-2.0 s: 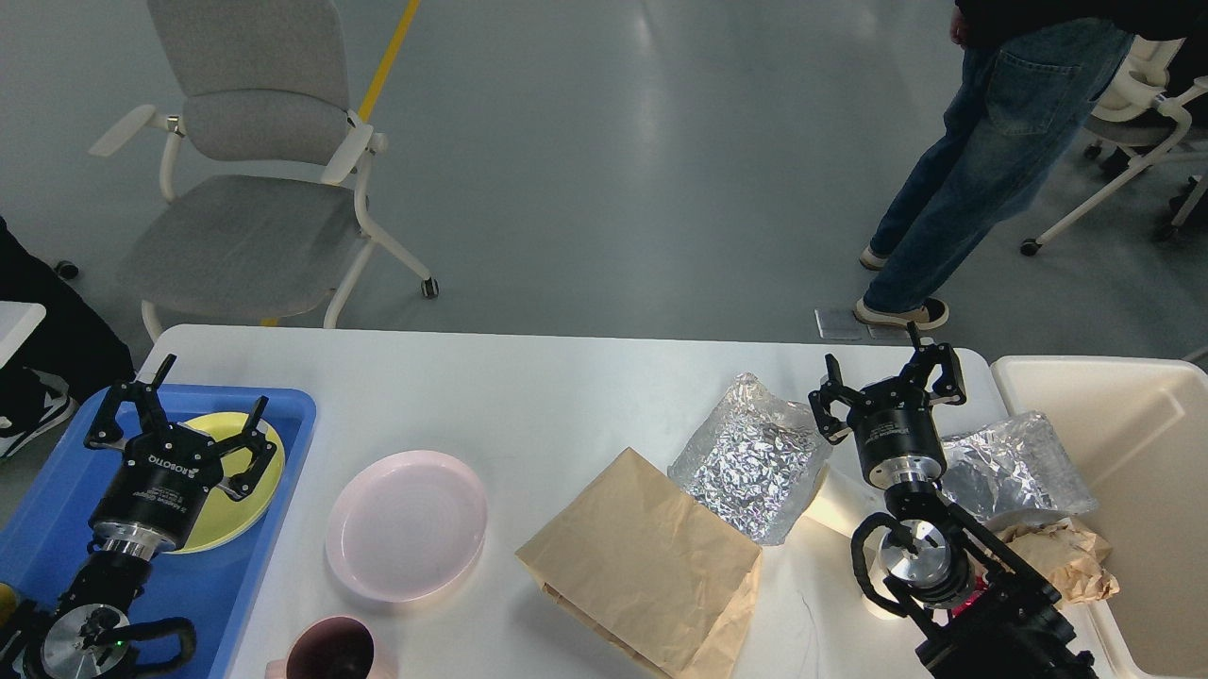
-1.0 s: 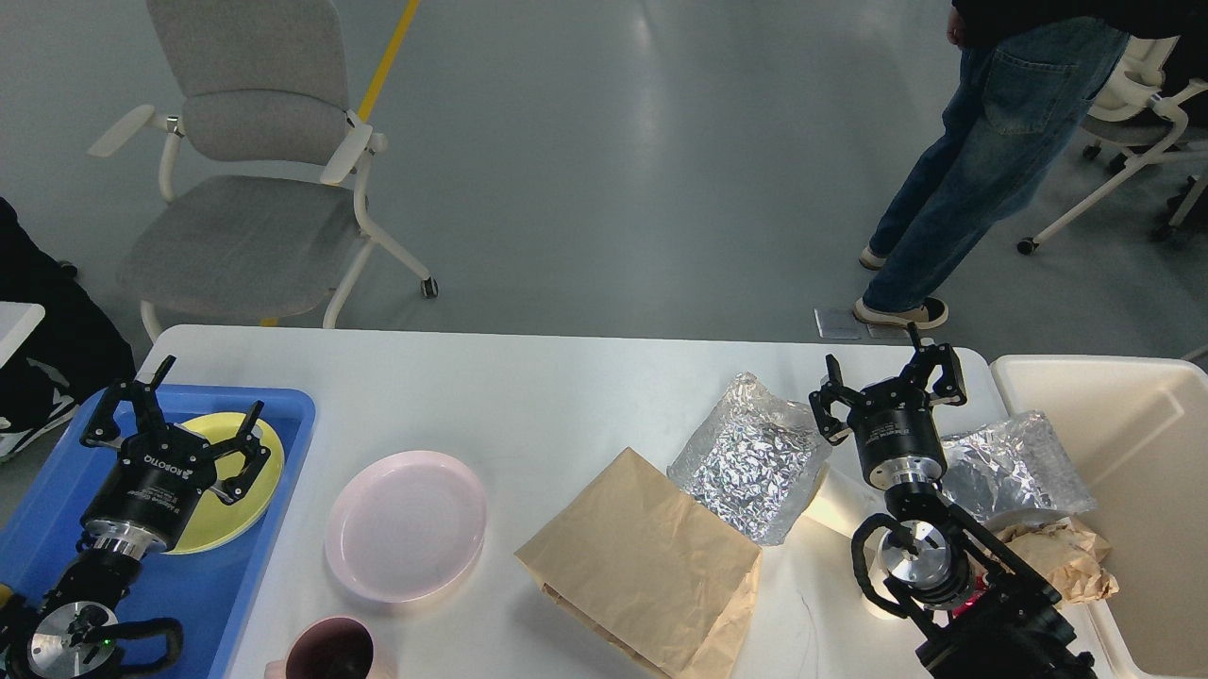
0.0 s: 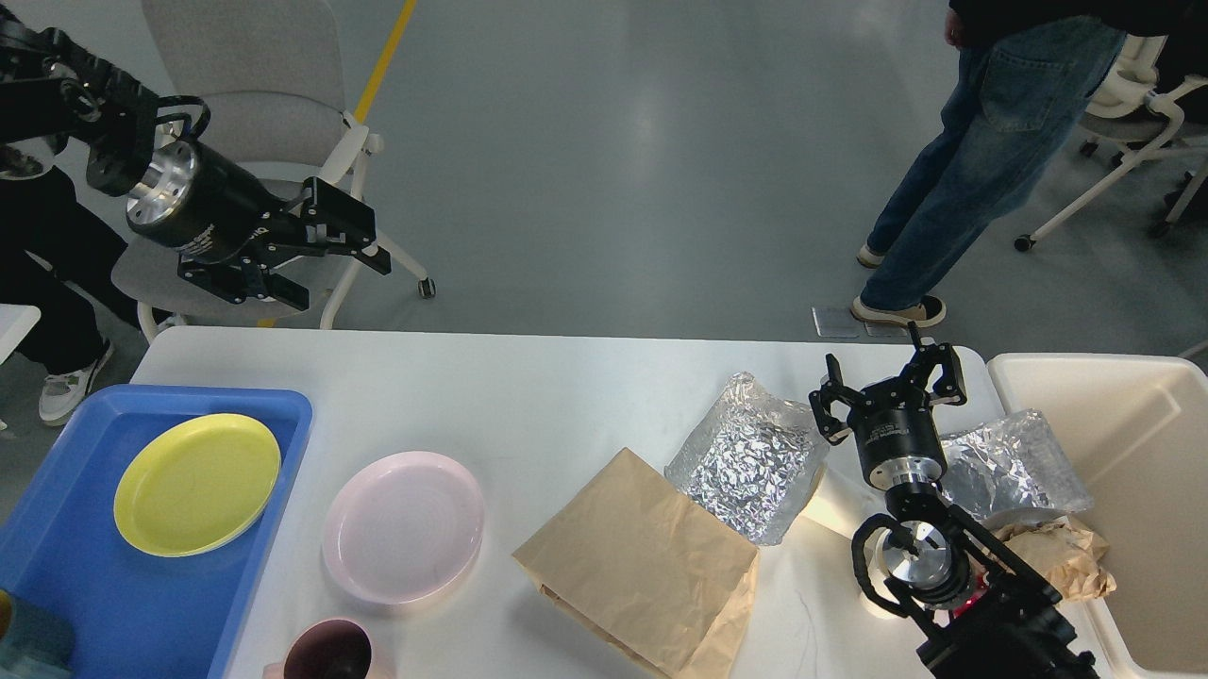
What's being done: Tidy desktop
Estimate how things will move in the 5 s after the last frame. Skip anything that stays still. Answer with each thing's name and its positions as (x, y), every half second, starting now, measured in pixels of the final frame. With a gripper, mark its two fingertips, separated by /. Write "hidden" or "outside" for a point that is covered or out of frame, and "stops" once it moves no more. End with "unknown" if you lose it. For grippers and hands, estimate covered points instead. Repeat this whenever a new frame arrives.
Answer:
pink mug: (334, 666) (334, 666) (334, 666) (334, 666) (334, 666) (334, 666) (334, 666) (338, 663) (338, 643) (270, 496) (175, 493)
robot's left gripper: (394, 264)/(316, 291) (459, 313)/(353, 313) (402, 358)/(293, 387) (286, 523)/(189, 518) (265, 625)/(195, 593) (310, 631)/(241, 605) (351, 648)/(307, 631) (327, 647)/(327, 647) (318, 620)/(318, 620) (236, 488)/(236, 488) (147, 492)/(147, 492)

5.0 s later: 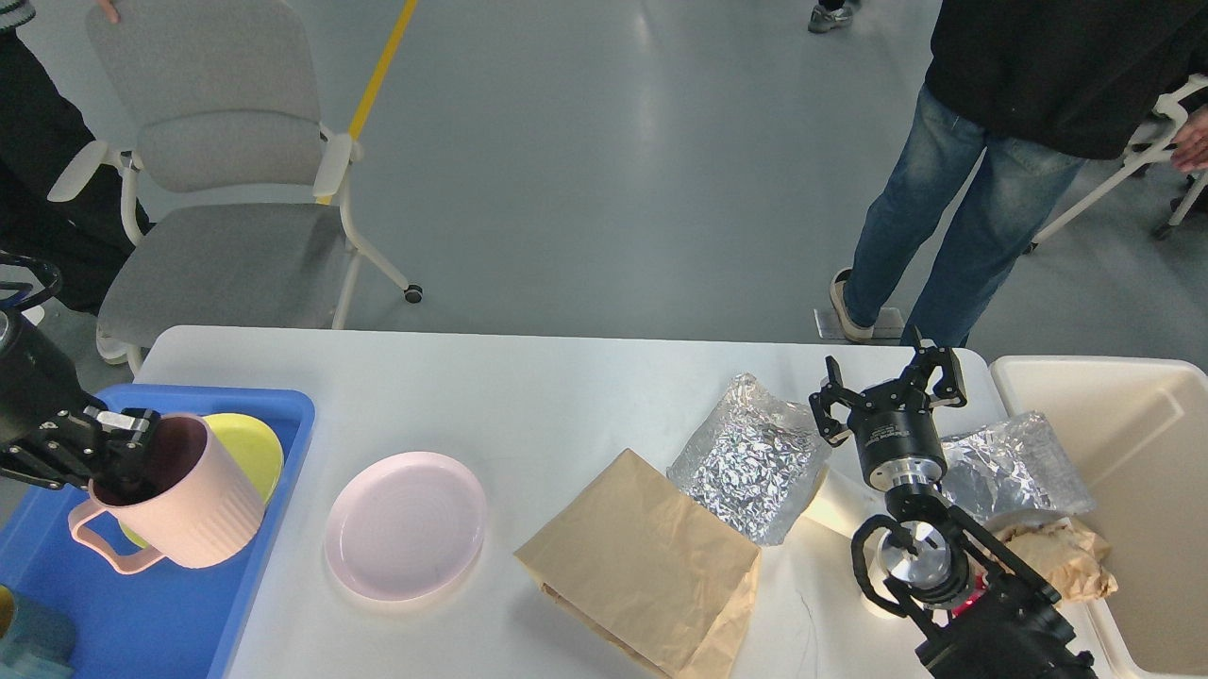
pink mug: (176, 492) (125, 559) (130, 594) (131, 604) (151, 605) stops
robot's left gripper: (149, 492)/(149, 492) (89, 564)/(89, 564) (97, 602)/(97, 602) (119, 598)/(53, 619) (130, 608)/(37, 647) (120, 429)/(9, 453) (353, 333)/(241, 350) (353, 363)/(253, 397) (378, 474)/(314, 523) (341, 523)/(284, 575) (364, 527)/(311, 578)

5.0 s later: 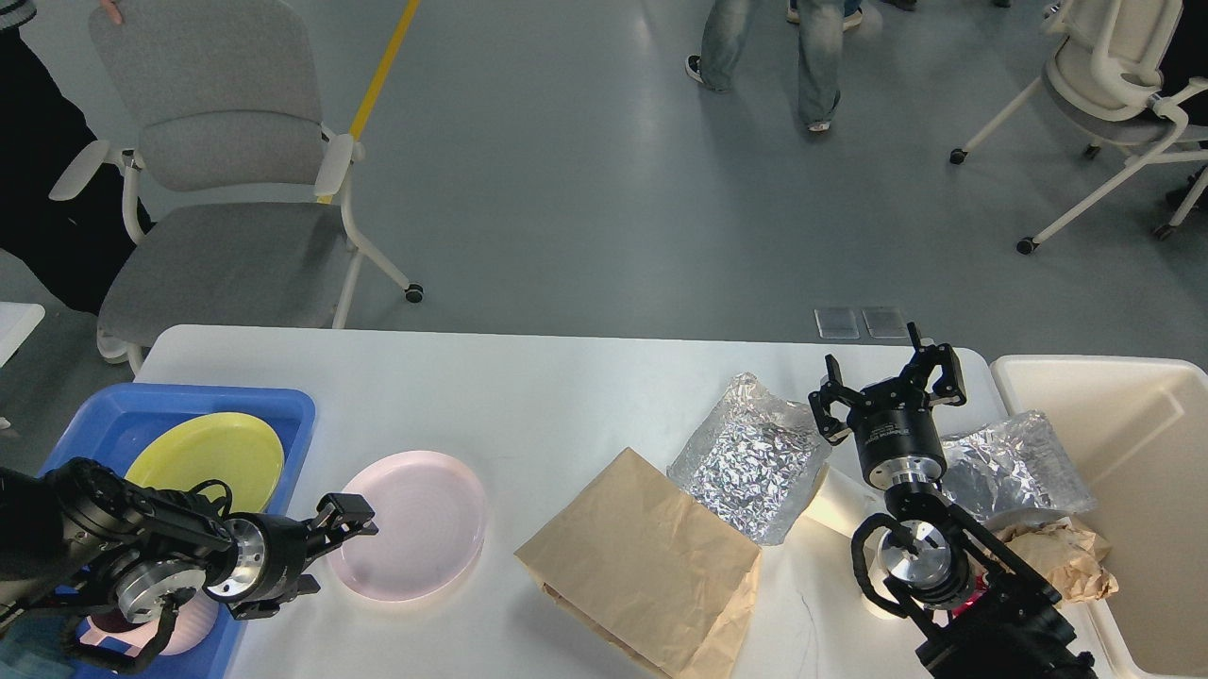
pink plate: (408, 526) (408, 526) (408, 526) (408, 526) (408, 526) (399, 510) (366, 437) (279, 342) (157, 354) (177, 435) (201, 469)
robot's left gripper: (364, 527)/(311, 578) (362, 542)/(329, 574) (343, 558)/(329, 571) (341, 562)/(331, 572) (336, 573)/(336, 573) (334, 572)/(334, 572) (281, 485)/(281, 485) (203, 381)/(203, 381) (68, 419)/(68, 419) (89, 477)/(89, 477) (136, 502)/(99, 531)

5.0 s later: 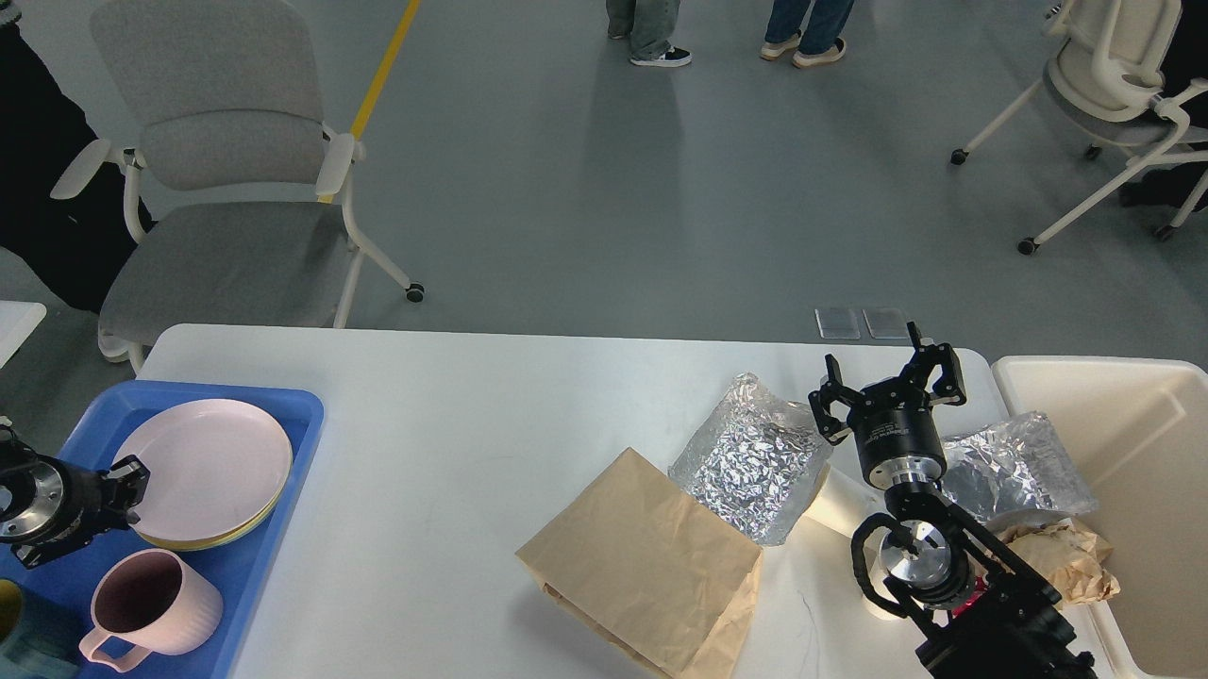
robot's left gripper: (139, 499)/(94, 534) (135, 483)/(64, 540) (111, 249)/(87, 324) (211, 182)/(276, 244) (224, 274)/(305, 314) (161, 311)/(250, 341) (167, 316)/(255, 344) (184, 327)/(271, 353) (233, 326)/(316, 352) (231, 330)/(317, 351) (239, 335)/(324, 355)

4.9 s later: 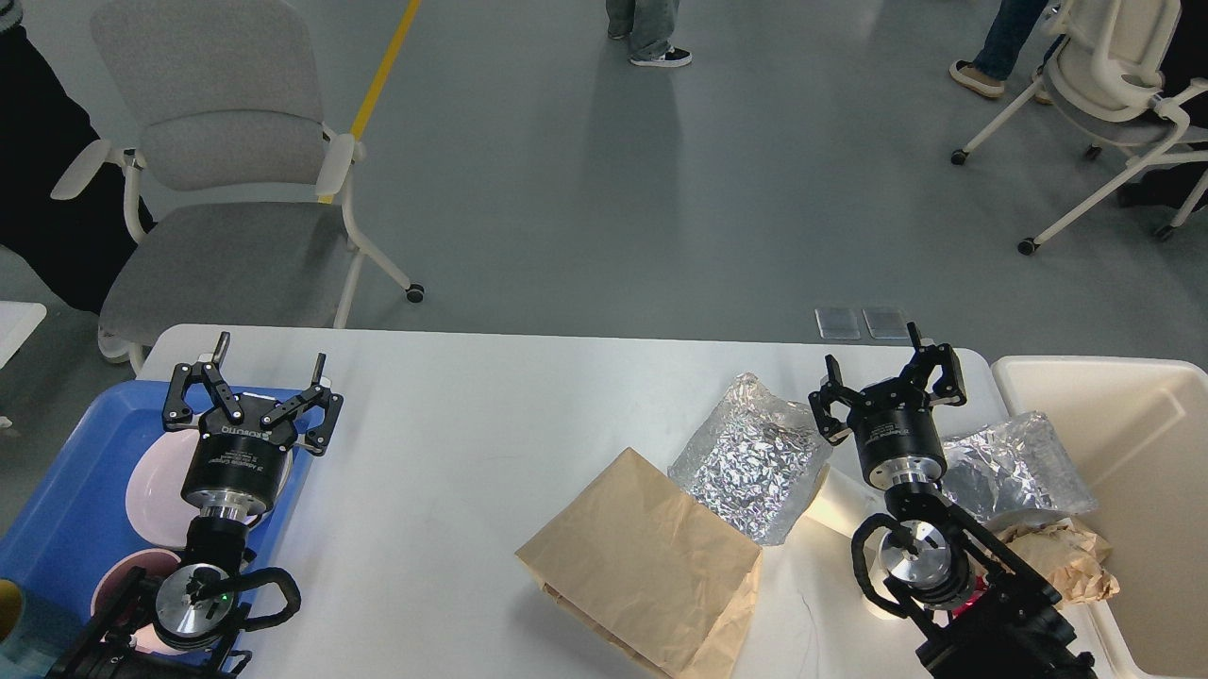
robot's right gripper: (912, 324)/(838, 353) (912, 324)/(838, 354) (1134, 257)/(1036, 288) (1163, 325)/(1066, 353) (1084, 363)/(998, 393) (1007, 371)/(927, 401) (998, 306)/(921, 343) (1068, 249)/(995, 300) (927, 207)/(945, 270) (746, 330)/(834, 346) (808, 351)/(928, 348)

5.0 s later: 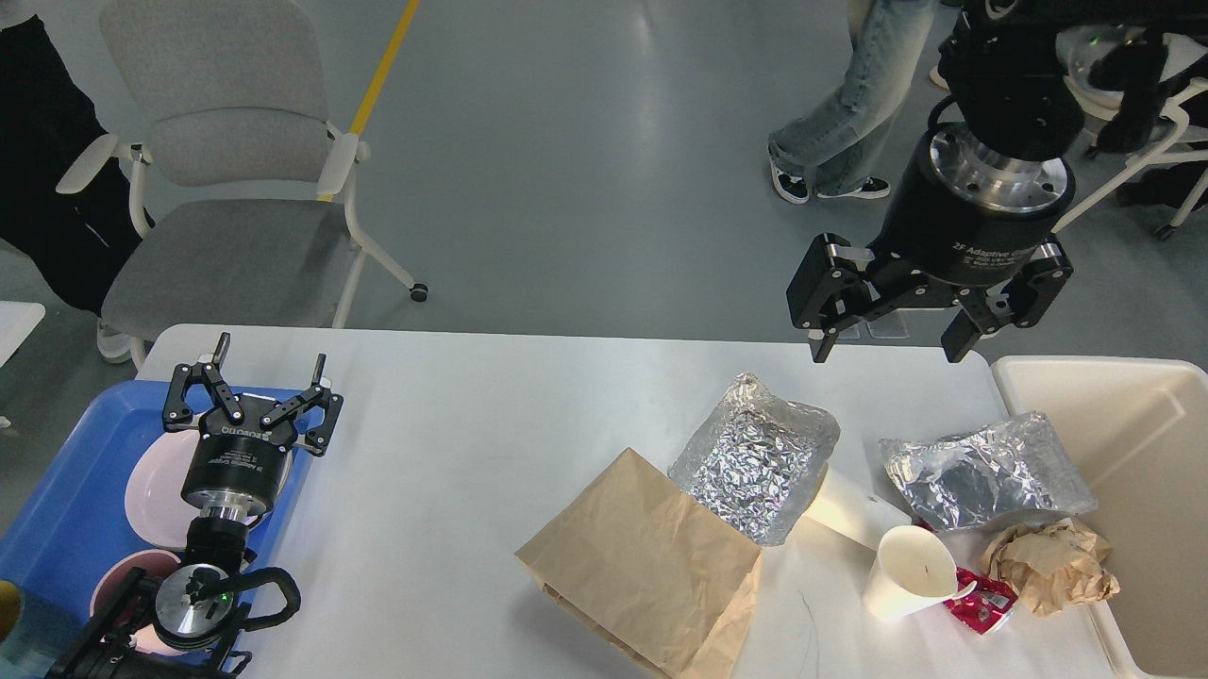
brown paper bag: (647, 568) (647, 568) (647, 568) (652, 572) (646, 609) (633, 601) (690, 532) (908, 412) (1125, 293) (1155, 492) (1161, 556)
crinkled foil tray: (753, 460) (753, 460) (753, 460) (753, 460) (743, 472) stops
robot's right gripper: (811, 354)/(931, 352) (729, 411)/(837, 416) (677, 520)/(742, 475) (668, 569)/(720, 520) (679, 618)/(679, 618) (657, 615)/(657, 615) (685, 526)/(685, 526) (836, 360)/(836, 360) outside outside (1198, 575)/(1198, 575)

